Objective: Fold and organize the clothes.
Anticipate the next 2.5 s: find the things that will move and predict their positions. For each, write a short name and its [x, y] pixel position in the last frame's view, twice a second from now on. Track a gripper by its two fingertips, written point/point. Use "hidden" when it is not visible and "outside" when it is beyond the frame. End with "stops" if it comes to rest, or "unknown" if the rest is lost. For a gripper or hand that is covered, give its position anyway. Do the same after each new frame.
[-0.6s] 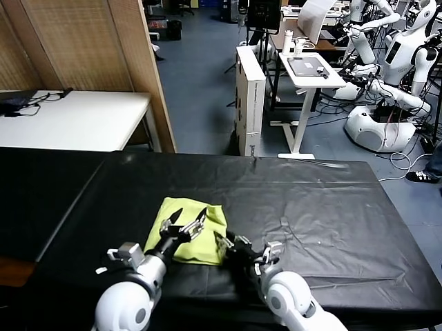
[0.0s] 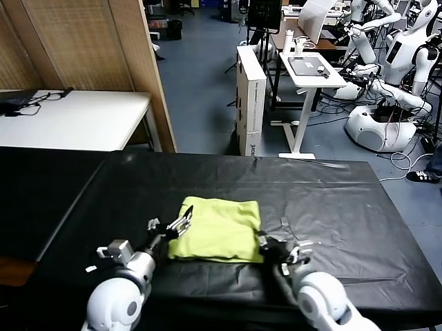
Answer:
folded yellow-green shirt: [218, 230] [237, 228] [244, 228] stops
robot's left gripper: [172, 207]/[196, 206] [168, 207]/[192, 205] [164, 208]/[189, 206] [145, 212]/[174, 216] [126, 257]/[157, 262] [123, 268]/[155, 273]
robot's right gripper: [248, 227]/[246, 227] [281, 220]/[278, 220] [306, 208]/[281, 218] [363, 212]/[328, 216] [375, 251]/[338, 253] [370, 259]/[333, 261]

